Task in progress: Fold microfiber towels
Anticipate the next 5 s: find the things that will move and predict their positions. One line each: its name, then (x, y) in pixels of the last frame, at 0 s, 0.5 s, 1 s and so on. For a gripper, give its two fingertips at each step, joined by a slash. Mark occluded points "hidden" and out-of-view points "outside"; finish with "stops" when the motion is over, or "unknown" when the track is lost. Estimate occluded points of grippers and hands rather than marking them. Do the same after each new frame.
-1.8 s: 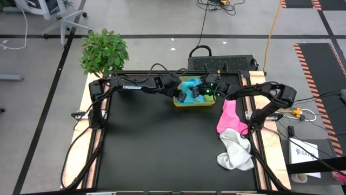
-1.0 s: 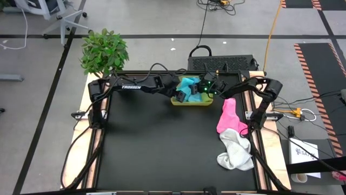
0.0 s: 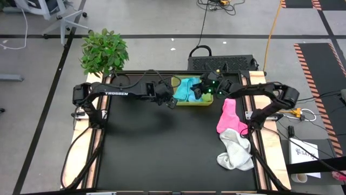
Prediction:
left gripper: (171, 100)/(171, 96) (168, 100)/(168, 96) (166, 98)/(166, 95) (164, 97)/(164, 93) stops
right gripper: (191, 89)/(191, 86) (182, 93)/(182, 91) (182, 94)/(182, 92) (182, 95)/(183, 92) (185, 93)/(186, 90) (184, 89)/(185, 87) (188, 87)/(188, 85) (189, 92)/(190, 89) (191, 96)/(191, 94) (188, 88)/(189, 86) (187, 84)/(189, 82)

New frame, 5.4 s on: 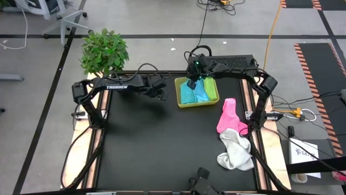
pink microfiber towel: (231, 119) (231, 119) (231, 119) (231, 119) (231, 119) (231, 119) (228, 118) (206, 112) (197, 111) (200, 114) (205, 122)
left gripper: (163, 96)/(164, 93) (163, 97)/(164, 94) (164, 98)/(165, 95) (164, 99)/(165, 96) (165, 100)/(166, 96) (165, 101)/(167, 97) (165, 101)/(167, 97) (167, 101)/(168, 97) (171, 101)/(172, 97) (178, 106)/(179, 102) (184, 112)/(185, 109)
right gripper: (189, 81)/(190, 79) (194, 84)/(195, 82) (198, 87)/(199, 85) (205, 92)/(206, 89) (214, 100)/(214, 96) (223, 107)/(223, 102) (219, 103)/(219, 100) (213, 100)/(212, 98) (209, 103)/(209, 101) (212, 103)/(212, 102) (219, 118)/(219, 117)

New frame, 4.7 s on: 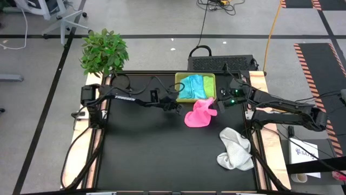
pink microfiber towel: (200, 114) (209, 128) (194, 125) (186, 136) (188, 144) (193, 150) (194, 146) (193, 138) (192, 132) (186, 132) (178, 134)
left gripper: (182, 109)/(183, 106) (186, 114)/(187, 111) (178, 111)/(180, 108) (167, 108)/(169, 105) (165, 112)/(167, 109) (165, 118)/(167, 114) (170, 125)/(172, 122) (175, 133)/(177, 130) (179, 140)/(181, 137) (175, 144)/(177, 141) (163, 143)/(165, 141)
right gripper: (214, 102)/(214, 101) (222, 129)/(222, 127) (197, 125)/(196, 124) (193, 125)/(191, 123) (194, 128)/(193, 127) (196, 133)/(194, 131) (192, 129)/(191, 128) (187, 123)/(186, 122) (182, 118)/(181, 117) (183, 120)/(182, 119) (187, 124)/(186, 122)

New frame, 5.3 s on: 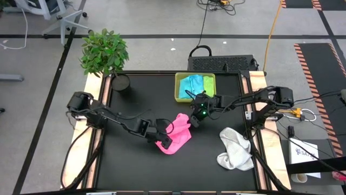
pink microfiber towel: (175, 134) (175, 134) (175, 134) (175, 134) (176, 133) (171, 129) (171, 124) (172, 119) (175, 115) (176, 112) (172, 118)
left gripper: (157, 142)/(159, 140) (162, 148)/(167, 142) (163, 151)/(169, 144) (163, 151)/(166, 148) (162, 148)/(164, 146) (161, 113)/(162, 112) (165, 111)/(165, 109) (168, 108)/(168, 106) (170, 102)/(169, 100) (171, 102)/(171, 100) (171, 104)/(170, 103)
right gripper: (188, 123)/(187, 121) (187, 122)/(185, 120) (186, 122)/(185, 120) (186, 122)/(185, 120) (186, 122)/(185, 121) (184, 120)/(183, 118) (185, 118)/(184, 116) (186, 116)/(185, 114) (188, 114)/(188, 111) (187, 108)/(187, 102) (183, 117)/(183, 111)

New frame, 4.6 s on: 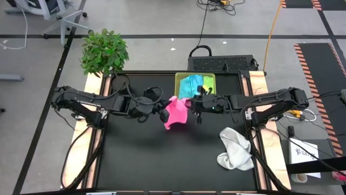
pink microfiber towel: (176, 112) (171, 119) (171, 119) (171, 119) (171, 119) (170, 121) (175, 124) (183, 109) (186, 146) (182, 162) (175, 146)
left gripper: (171, 102)/(171, 100) (170, 105)/(170, 103) (171, 106)/(170, 104) (171, 106)/(171, 105) (171, 107)/(171, 105) (172, 108)/(171, 107) (165, 114)/(165, 112) (168, 104)/(168, 102) (158, 137)/(159, 135) (156, 152)/(158, 150) (155, 126)/(157, 124)
right gripper: (187, 106)/(187, 100) (182, 120)/(182, 114) (175, 111)/(175, 108) (175, 112)/(175, 107) (176, 113)/(176, 106) (174, 115)/(174, 113) (195, 112)/(195, 111) (208, 111)/(207, 109) (213, 146)/(212, 145) (210, 158)/(209, 156) (202, 130)/(202, 128)

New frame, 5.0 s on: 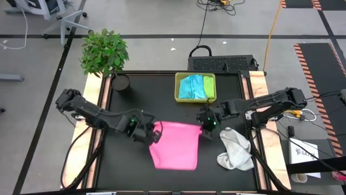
pink microfiber towel: (175, 146) (183, 145) (190, 180) (186, 163) (183, 147) (180, 132) (180, 127) (180, 129) (180, 132) (179, 135) (178, 137)
left gripper: (155, 126)/(157, 124) (159, 146)/(161, 144) (159, 173)/(161, 172) (161, 150)/(163, 149) (162, 128)/(164, 126) (164, 109)/(166, 107) (165, 105)/(166, 104) (161, 109)/(163, 108) (158, 117)/(160, 116) (155, 130)/(157, 128) (152, 139)/(154, 138)
right gripper: (202, 130)/(202, 128) (210, 145)/(209, 143) (223, 167)/(222, 166) (217, 150)/(216, 148) (211, 132)/(210, 130) (206, 116)/(206, 114) (207, 112)/(207, 109) (206, 117)/(206, 114) (203, 125)/(203, 123) (201, 135)/(201, 133) (198, 143)/(198, 141)

